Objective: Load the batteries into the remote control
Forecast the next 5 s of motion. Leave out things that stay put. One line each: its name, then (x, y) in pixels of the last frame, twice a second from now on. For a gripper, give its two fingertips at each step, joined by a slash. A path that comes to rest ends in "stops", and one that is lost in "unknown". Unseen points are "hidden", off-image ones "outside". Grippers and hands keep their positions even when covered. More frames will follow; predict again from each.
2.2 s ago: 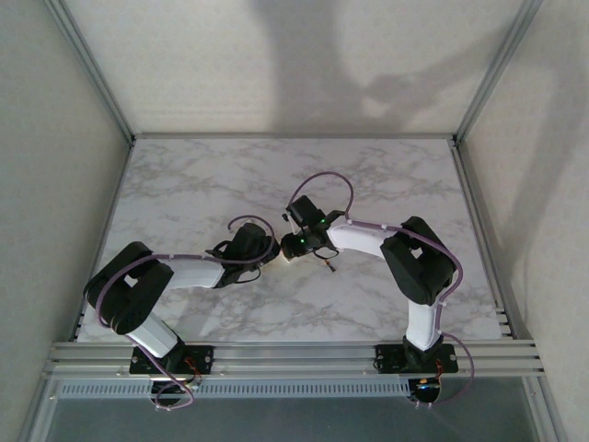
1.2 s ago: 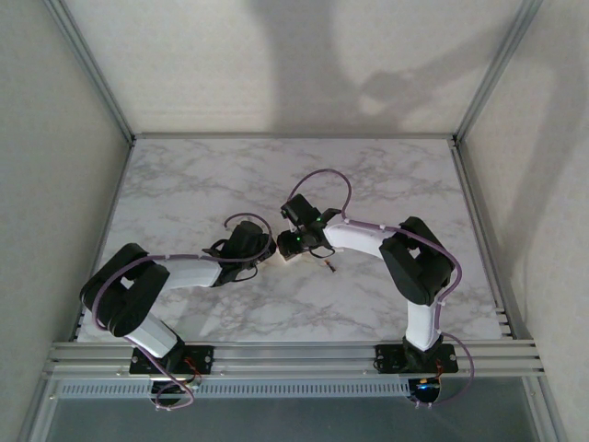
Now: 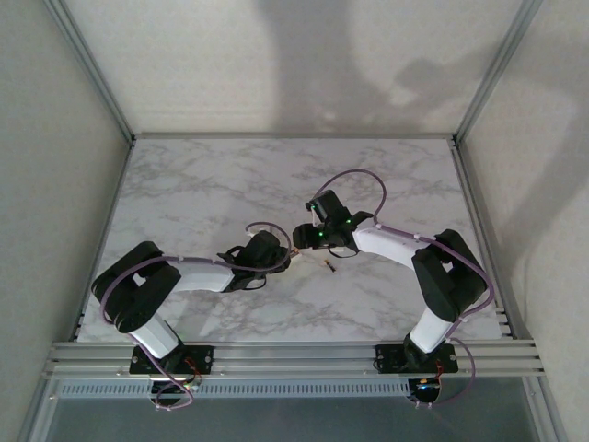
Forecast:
robot's right gripper: (297, 240)/(313, 239) (297, 240)/(312, 239) (297, 240)/(312, 239) (298, 239)/(310, 239) (296, 241)/(306, 241) (296, 246)/(302, 246) stops

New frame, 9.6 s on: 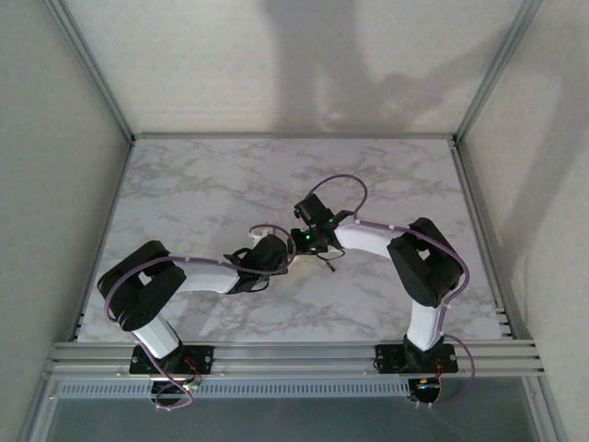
robot's left gripper: (277, 257)/(282, 257) (277, 257)/(282, 257) (277, 257)/(283, 257) (277, 257)/(283, 257) (277, 258)/(283, 257) (277, 258)/(283, 257) (276, 258)/(282, 257) (276, 258)/(282, 257) (276, 258)/(283, 257) (271, 256)/(278, 255) (262, 251)/(269, 250)

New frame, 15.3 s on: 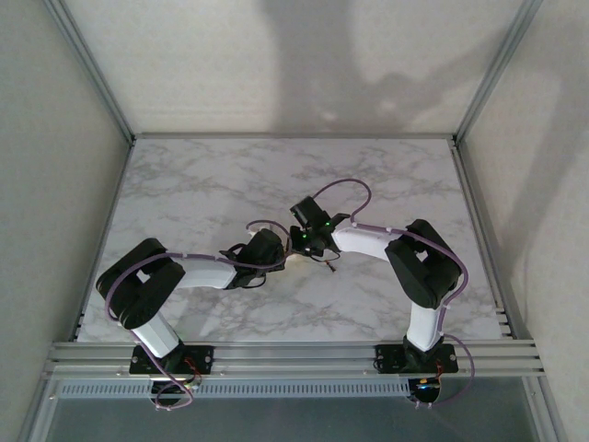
robot's left gripper: (275, 255)/(280, 254) (274, 255)/(279, 254) (272, 254)/(276, 253) (271, 254)/(275, 253) (271, 254)/(275, 253) (271, 254)/(276, 253) (271, 254)/(276, 253) (271, 255)/(277, 253) (269, 254)/(277, 252) (266, 252)/(274, 250) (259, 240)/(270, 237)

